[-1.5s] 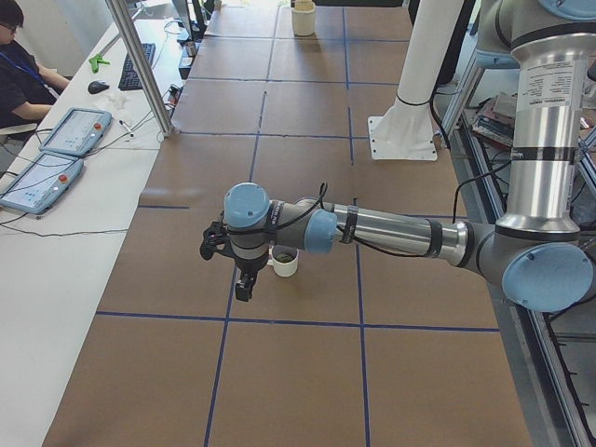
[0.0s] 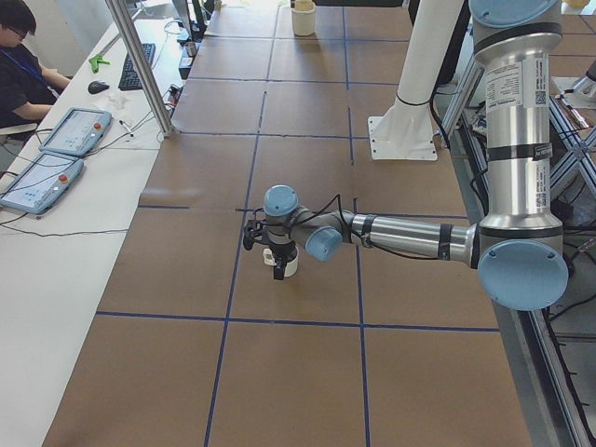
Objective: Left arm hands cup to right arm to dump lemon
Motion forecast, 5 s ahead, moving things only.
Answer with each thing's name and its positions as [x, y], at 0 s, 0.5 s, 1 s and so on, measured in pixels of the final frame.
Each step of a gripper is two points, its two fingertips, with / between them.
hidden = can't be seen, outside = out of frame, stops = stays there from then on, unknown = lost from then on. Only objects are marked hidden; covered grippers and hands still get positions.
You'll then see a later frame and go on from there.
white cup: [284, 262] [284, 262] [272, 238] [258, 212] [251, 182] [251, 149] [253, 127] [256, 117] [257, 110] [258, 103] [262, 99]
robot's left gripper: [281, 278]/[285, 253] [283, 274]/[285, 262] [281, 257]/[282, 256] [265, 232]/[265, 231] [251, 183]/[251, 182] [256, 147]/[255, 146] [260, 124]/[260, 123] [264, 115]/[263, 115] [263, 109]/[262, 109] [266, 104]/[265, 103] [271, 99]/[271, 98]
robot's right gripper: [294, 12]/[293, 5] [294, 12]/[293, 5] [294, 12]/[292, 5] [290, 12]/[287, 5] [279, 21]/[272, 14] [265, 34]/[255, 28] [264, 54]/[250, 48] [271, 88]/[256, 79] [276, 99]/[261, 89] stops

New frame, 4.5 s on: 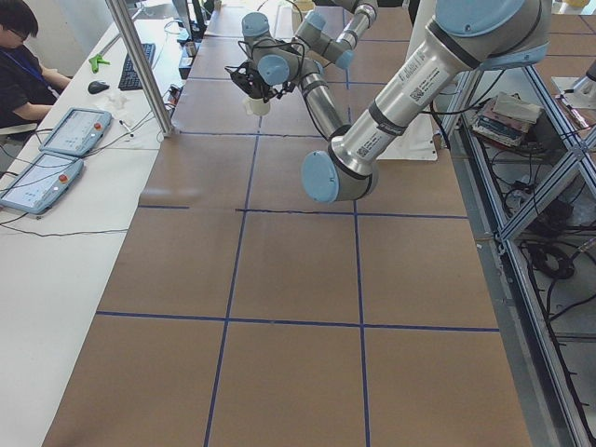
white cup: [258, 102] [262, 99] [266, 95] [267, 93] [268, 91] [269, 88] [270, 84] [265, 78] [258, 70] [260, 51] [275, 33]
robot's left gripper: [266, 103]/[265, 103] [272, 98]/[271, 98] [275, 94]/[275, 94] [277, 91]/[276, 91] [278, 89]/[277, 88] [278, 89]/[270, 80] [270, 109]/[257, 91] [259, 152]/[254, 131] [245, 196]/[250, 174] [244, 217]/[250, 193] [246, 217]/[251, 194]
robot's right gripper: [278, 100]/[263, 90] [278, 101]/[263, 90] [278, 101]/[263, 91] [278, 101]/[263, 91] [277, 100]/[264, 91] [277, 100]/[264, 90] [277, 100]/[264, 91] [272, 96]/[260, 86] [263, 82]/[254, 71] [270, 55]/[265, 46] [289, 31]/[286, 24]

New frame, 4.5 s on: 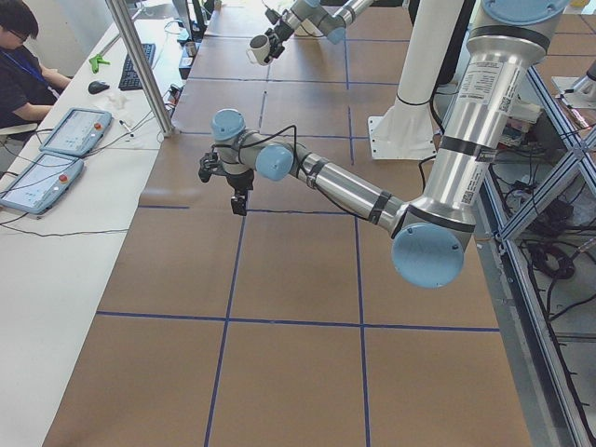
white cup: [260, 49] [276, 32] [292, 14] hidden hidden hidden hidden hidden hidden hidden hidden
robot's right gripper: [271, 53]/[267, 44] [291, 30]/[287, 23] [300, 18]/[298, 17] [303, 5]/[304, 12] outside/[303, 9] outside/[300, 4] outside outside stops

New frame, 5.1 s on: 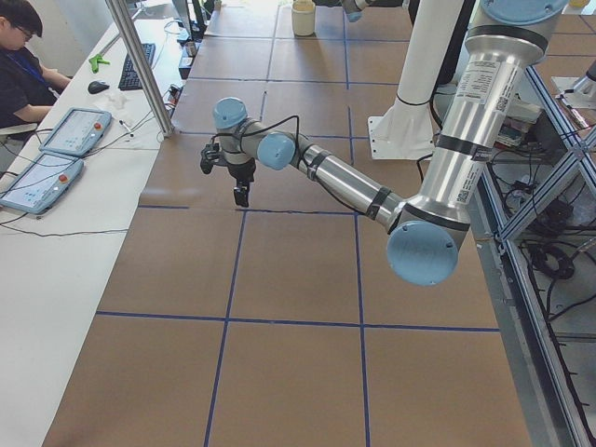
white cup: hidden hidden hidden hidden hidden [265, 24] [265, 39] [263, 68] [264, 82] [265, 93] [267, 104]
robot's left gripper: [246, 207]/[251, 184] [247, 207]/[252, 184] [247, 207]/[252, 184] [247, 207]/[252, 184] [247, 207]/[252, 184] [247, 207]/[252, 184] [252, 198]/[259, 177] [257, 174]/[261, 154] [260, 147]/[258, 128] [271, 124]/[267, 106] [278, 116]/[273, 98]
robot's right gripper: outside outside outside outside outside/[280, 1] [272, 22]/[272, 22] [265, 55]/[263, 49] [266, 86]/[262, 75] [270, 105]/[264, 91] [270, 115]/[264, 101] [274, 118]/[268, 105]

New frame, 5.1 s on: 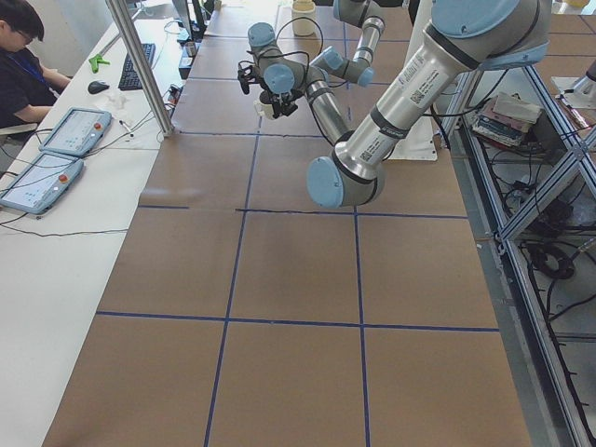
robot's left gripper: [277, 115]/[273, 97] [276, 117]/[271, 101] [274, 116]/[270, 103] [275, 116]/[271, 104] [275, 115]/[273, 107] [277, 115]/[276, 110] stops

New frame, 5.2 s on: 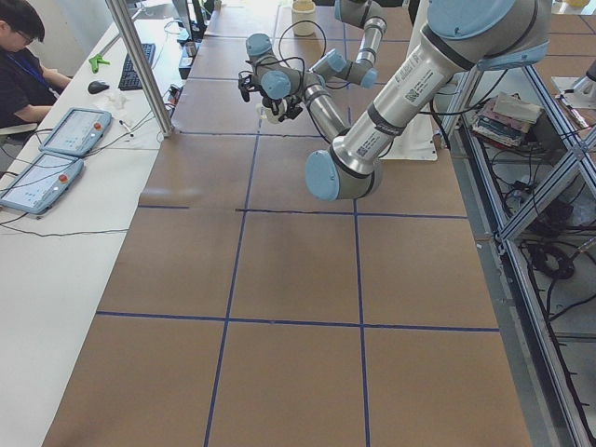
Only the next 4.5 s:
white cup: [272, 111] [264, 116] [260, 138] [259, 168] [260, 198] [272, 219] [285, 241] [289, 248] stops
robot's left gripper: [276, 116]/[276, 115] [270, 120]/[270, 119] [252, 134]/[251, 133] [248, 166]/[248, 165] [265, 206]/[265, 205] [285, 242]/[285, 241] [288, 252]/[288, 250] [282, 259]/[284, 244] [265, 281]/[275, 256] [270, 304]/[279, 275]
robot's right gripper: [280, 122]/[273, 107] [281, 123]/[274, 108] [281, 123]/[274, 108] [271, 117]/[264, 103] [257, 97]/[253, 86] [256, 73]/[252, 64] [256, 51]/[252, 43] [261, 40]/[255, 32] [269, 23]/[264, 16] [292, 9]/[288, 1]

